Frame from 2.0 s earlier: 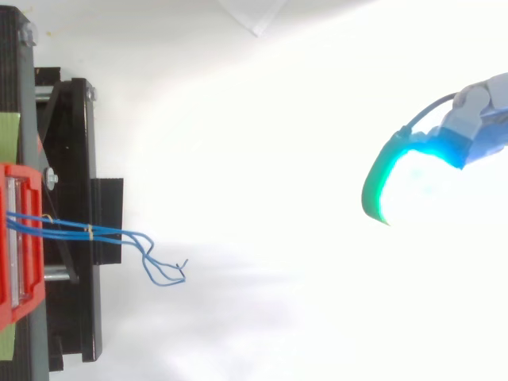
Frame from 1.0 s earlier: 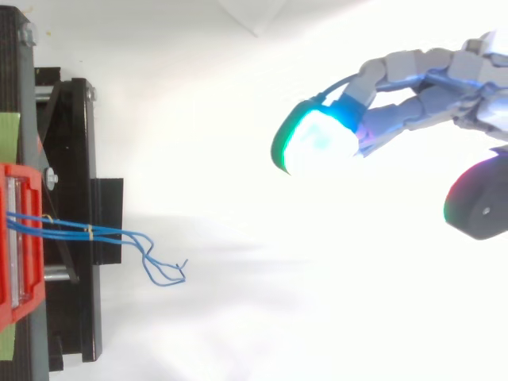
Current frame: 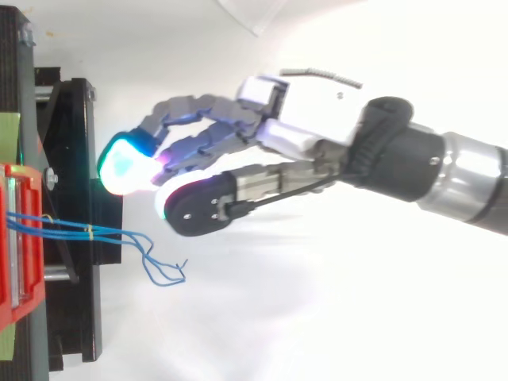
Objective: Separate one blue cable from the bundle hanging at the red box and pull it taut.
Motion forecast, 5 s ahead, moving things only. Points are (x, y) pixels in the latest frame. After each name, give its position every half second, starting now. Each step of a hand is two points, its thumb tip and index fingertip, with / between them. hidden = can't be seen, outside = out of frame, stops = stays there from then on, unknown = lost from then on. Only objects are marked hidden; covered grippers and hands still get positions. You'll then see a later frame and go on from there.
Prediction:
blue cable with green marker: (102, 229) (102, 228) (102, 228) (102, 228) (106, 229) (113, 229) (120, 232) (126, 241) (132, 249) (138, 253) (144, 254)
blue cable: (107, 236) (107, 234) (107, 233) (108, 233) (112, 233) (119, 234) (128, 239) (137, 250) (146, 260) (153, 263) (161, 264)
blue cable: (106, 240) (106, 240) (106, 240) (106, 239) (110, 239) (117, 239) (124, 243) (131, 252) (138, 261) (145, 264) (152, 266)
five-fingered robot hand: (160, 211)/(114, 189) (144, 243)/(100, 225) (132, 272)/(87, 255) (123, 283)/(79, 266) (118, 275)/(79, 260) (118, 267)/(90, 252) (119, 267)/(100, 251) (122, 277)/(109, 263) (125, 287)/(118, 274) (127, 290)/(120, 277) (130, 290)/(124, 278)

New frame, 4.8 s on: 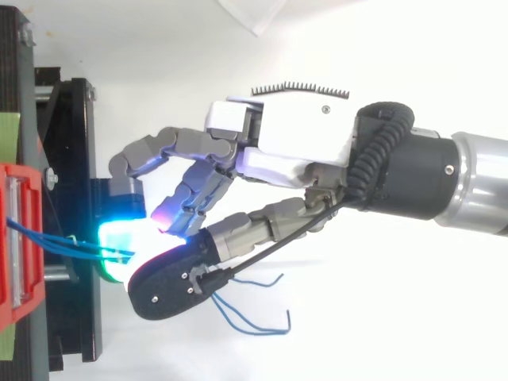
blue cable with green marker: (144, 256) (144, 252) (144, 241) (145, 231) (147, 226) (159, 221) (175, 201) (178, 200) (180, 207) stops
blue cable: (160, 264) (161, 264) (164, 252) (168, 241) (177, 234) (200, 226) (216, 208) (220, 207) (209, 220) stops
blue cable: (152, 266) (153, 265) (158, 255) (162, 245) (169, 240) (180, 236) (196, 217) (197, 217) (193, 225) stops
five-fingered robot hand: (129, 292)/(122, 279) (132, 287)/(126, 277) (131, 270)/(123, 269) (130, 254)/(121, 261) (132, 250)/(124, 256) (138, 247)/(131, 251) (159, 234)/(150, 229) (164, 245)/(150, 228) (165, 265)/(146, 235) (161, 252)/(150, 237) (157, 241)/(153, 237)

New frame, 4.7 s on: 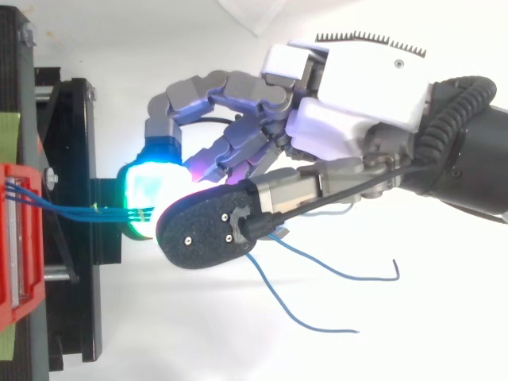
blue cable with green marker: (179, 208) (178, 208) (177, 209) (176, 210) (173, 210) (169, 210) (165, 210) (164, 214) (159, 202) (157, 200) (155, 197)
blue cable: (213, 220) (207, 221) (201, 223) (194, 224) (192, 224) (189, 224) (187, 224) (183, 234) (206, 246) (161, 239) (115, 232)
blue cable: (194, 228) (194, 229) (193, 229) (192, 230) (192, 230) (192, 231) (192, 231) (189, 239) (156, 254) (129, 259) (102, 263)
five-fingered robot hand: (156, 237)/(152, 237) (158, 243)/(153, 237) (160, 248)/(155, 236) (163, 254)/(156, 236) (163, 254)/(156, 236) (163, 254)/(156, 236) (163, 254)/(156, 236) (170, 275)/(159, 237) (157, 237)/(161, 239) (156, 227)/(163, 240) (155, 216)/(164, 240)

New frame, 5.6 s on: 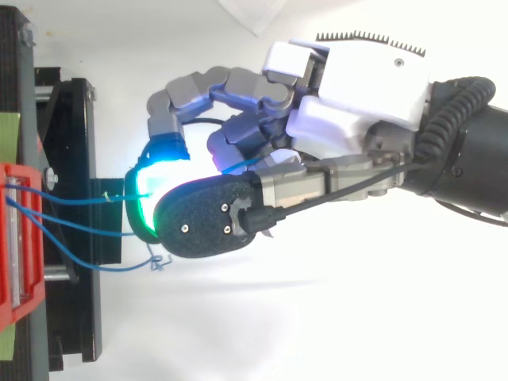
blue cable with green marker: (156, 194) (156, 197) (157, 201) (158, 204) (158, 205) (157, 201) (157, 201) (157, 196) (159, 186) (160, 176) (160, 183)
five-fingered robot hand: (153, 227)/(162, 239) (156, 201)/(163, 240) (163, 215)/(171, 241) (170, 230)/(179, 241) (171, 218)/(182, 239) (165, 186)/(179, 236) (166, 212)/(180, 234) (171, 195)/(179, 228) (173, 185)/(183, 210) (175, 174)/(188, 192) (173, 184)/(187, 198)

